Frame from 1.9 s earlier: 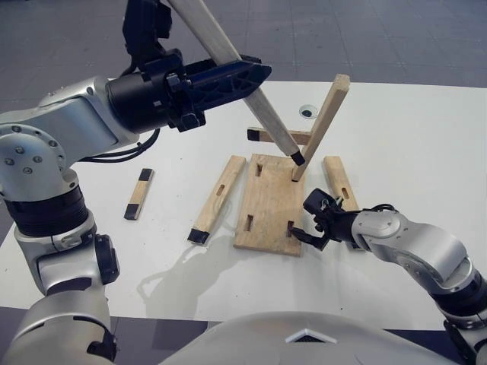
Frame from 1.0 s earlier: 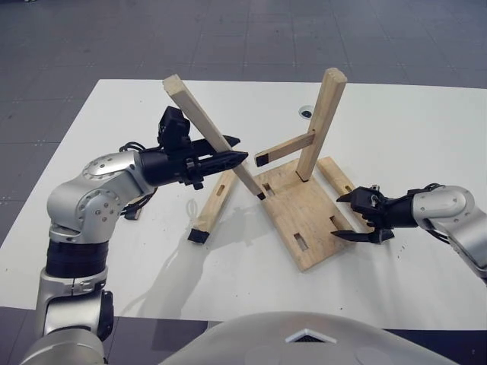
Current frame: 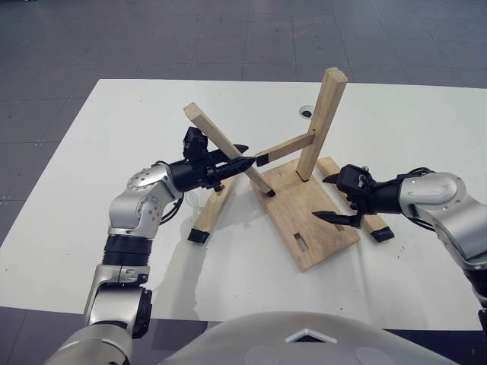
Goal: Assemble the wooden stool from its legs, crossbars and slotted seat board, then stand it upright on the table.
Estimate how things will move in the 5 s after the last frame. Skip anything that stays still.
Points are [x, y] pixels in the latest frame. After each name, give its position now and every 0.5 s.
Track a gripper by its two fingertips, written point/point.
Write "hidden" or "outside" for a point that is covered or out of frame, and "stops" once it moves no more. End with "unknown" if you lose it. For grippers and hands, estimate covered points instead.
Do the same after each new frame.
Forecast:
slotted wooden seat board: [304, 214] [303, 215] [300, 220] [305, 227] [307, 228] stops
wooden stool leg: [321, 125] [321, 125] [325, 132] [330, 138] [337, 141] [342, 143] stops
wooden crossbar with black ends: [286, 149] [285, 150] [287, 151] [290, 158] [296, 159] [301, 160] stops
wooden stool leg: [229, 150] [231, 148] [236, 144] [240, 154] [247, 154] [252, 154] stops
left gripper: [256, 158]/[249, 147] [259, 160]/[252, 146] [263, 160]/[255, 146] [267, 170]/[259, 155] [272, 172]/[265, 156] [275, 173]/[270, 157] stops
right gripper: [311, 213]/[323, 180] [311, 213]/[322, 180] [304, 209]/[317, 177] [302, 221]/[315, 190] [311, 208]/[327, 179] [318, 197]/[337, 169] [324, 187]/[345, 161] [316, 173]/[331, 130] [300, 169]/[306, 122] [288, 172]/[287, 136] [287, 170]/[285, 145]

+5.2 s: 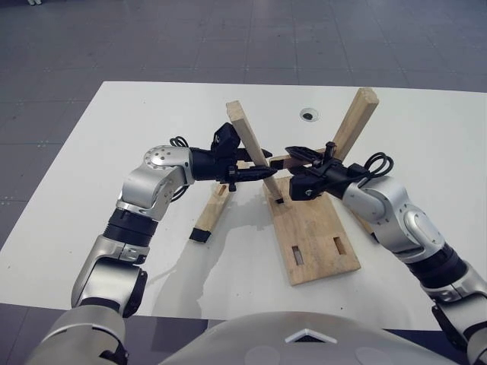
right gripper: [288, 168]/[285, 148] [288, 168]/[284, 149] [287, 168]/[284, 149] [287, 166]/[284, 147] [286, 163]/[284, 143] [285, 162]/[284, 142] [287, 162]/[285, 142] [286, 167]/[291, 137] [294, 169]/[305, 132] [339, 156]/[349, 133] [384, 143]/[393, 134]

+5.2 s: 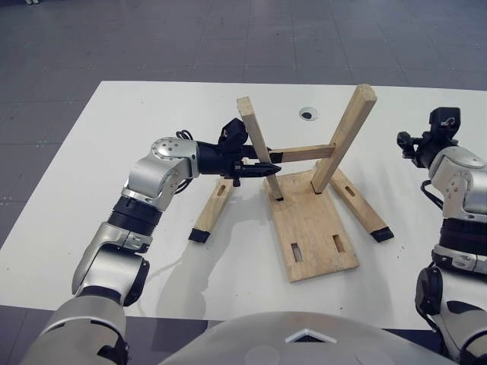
slotted wooden seat board: [310, 225] [301, 226] [303, 227] [304, 230] [303, 233] [301, 232] [300, 231] [293, 224] [298, 206] stops
wooden stool leg: [344, 139] [335, 141] [336, 142] [340, 146] [343, 151] [343, 151] [343, 150] [343, 147] [338, 127] stops
wooden crossbar with black ends: [302, 154] [294, 156] [294, 159] [298, 162] [301, 163] [301, 163] [300, 161] [300, 155] [298, 138] stops
wooden stool leg: [260, 149] [254, 151] [256, 155] [259, 156] [261, 155] [260, 154] [260, 152] [261, 143] [260, 128] stops
left gripper: [282, 169]/[275, 152] [275, 172]/[268, 155] [277, 175]/[270, 158] [278, 178]/[272, 160] [274, 185]/[269, 165] [251, 205]/[244, 178] [238, 188]/[220, 160] [257, 182]/[237, 163] [247, 165]/[220, 150] [178, 168]/[140, 161] [152, 200]/[123, 195]
right gripper: [403, 138]/[410, 135] [341, 156]/[348, 151] [358, 112]/[365, 106] [358, 165]/[364, 151] [344, 235]/[347, 213] [314, 258]/[314, 233] [310, 233]/[314, 210] [305, 220]/[312, 198] [306, 191]/[316, 171] [307, 171]/[321, 149] [304, 173]/[320, 153]

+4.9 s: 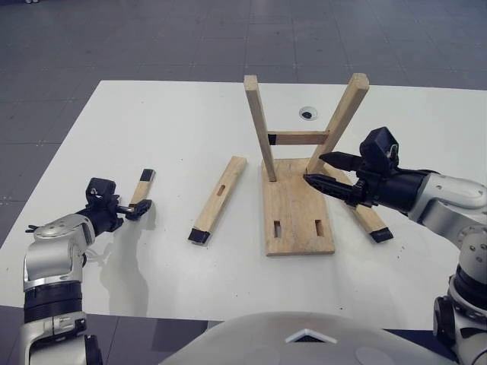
wooden crossbar with black ends: [139, 194] [142, 194] [177, 97] [212, 0] [270, 2] hidden hidden [382, 149] [372, 159] [368, 162] [384, 164]
wooden stool leg: [355, 198] [355, 198] [355, 198] [355, 198] [355, 198] [355, 198] [355, 198] [355, 198] [356, 196] [358, 191] [372, 191]
left gripper: [151, 200]/[119, 195] [153, 199]/[137, 195] [188, 103]/[165, 98] [223, 6]/[193, 0] [277, 18]/[251, 5] [296, 26]/[263, 6] [291, 31]/[243, 3] [184, 31]/[132, 28] [167, 35]/[116, 38] [179, 43]/[129, 46] [193, 62]/[148, 64]
right gripper: [303, 176]/[319, 157] [307, 157]/[326, 139] [306, 83]/[320, 70] [305, 9]/[315, 0] [309, 3]/[325, 0] outside outside [375, 128]/[385, 125] [365, 139]/[375, 137] [362, 143]/[373, 141] [382, 144]/[394, 143]

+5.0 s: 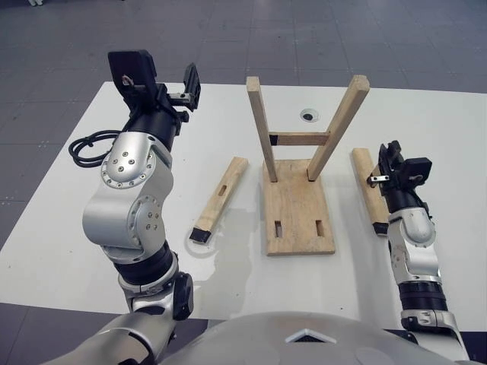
wooden crossbar with black ends: [384, 164] [391, 170] [391, 165] [392, 164] [393, 164] [394, 164] [395, 165] [397, 168] [395, 169] [394, 169] [400, 163]
wooden stool leg: [372, 191] [379, 193] [378, 191] [378, 191] [380, 192] [380, 192] [381, 192] [383, 196] [382, 196] [382, 196] [385, 191]
left gripper: [193, 62]/[148, 64] [193, 112]/[155, 113] [191, 154]/[160, 155] [192, 164]/[163, 165] [194, 165]/[165, 166] [197, 167]/[168, 168] [197, 166]/[168, 167] [197, 164]/[168, 164] [195, 168]/[165, 169] stops
right gripper: [382, 144]/[394, 143] [393, 151]/[405, 151] [390, 145]/[402, 145] [392, 137]/[416, 139] [396, 129]/[435, 132] [415, 54]/[458, 55] [452, 21]/[480, 22] [405, 117]/[446, 119] [384, 174]/[425, 173] [369, 217]/[407, 214] [377, 206]/[402, 207]

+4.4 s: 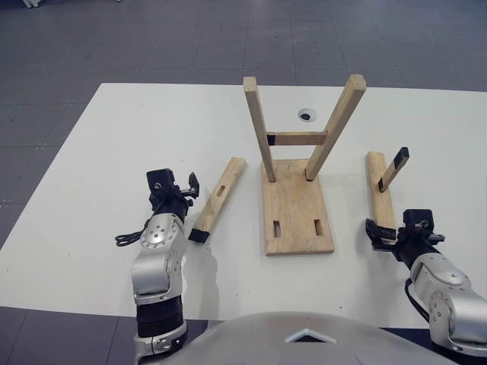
wooden crossbar with black ends: [393, 170] [399, 164] [455, 124] hidden [314, 59] [312, 68] [312, 71] [299, 64] [294, 136] [291, 170] [297, 187]
wooden stool leg: [381, 197] [385, 192] [427, 139] [383, 49] [260, 96] [237, 108] [239, 107] [235, 103] [240, 152] [241, 178] [247, 186]
left gripper: [193, 172]/[164, 173] [193, 169]/[165, 171] [190, 156]/[158, 154] [229, 140]/[209, 125] [265, 136]/[244, 121] [278, 129]/[259, 120] [281, 124]/[262, 118] [273, 114]/[256, 110] [272, 168]/[260, 154] [269, 195]/[260, 179] [272, 207]/[267, 187]
right gripper: [368, 219]/[408, 216] [375, 209]/[403, 208] [416, 157]/[439, 160] [389, 76]/[406, 73] [306, 151]/[319, 135] [282, 172]/[293, 152] [280, 171]/[291, 152] [283, 176]/[291, 153] [322, 188]/[330, 172] [334, 196]/[342, 181] [331, 201]/[339, 185]

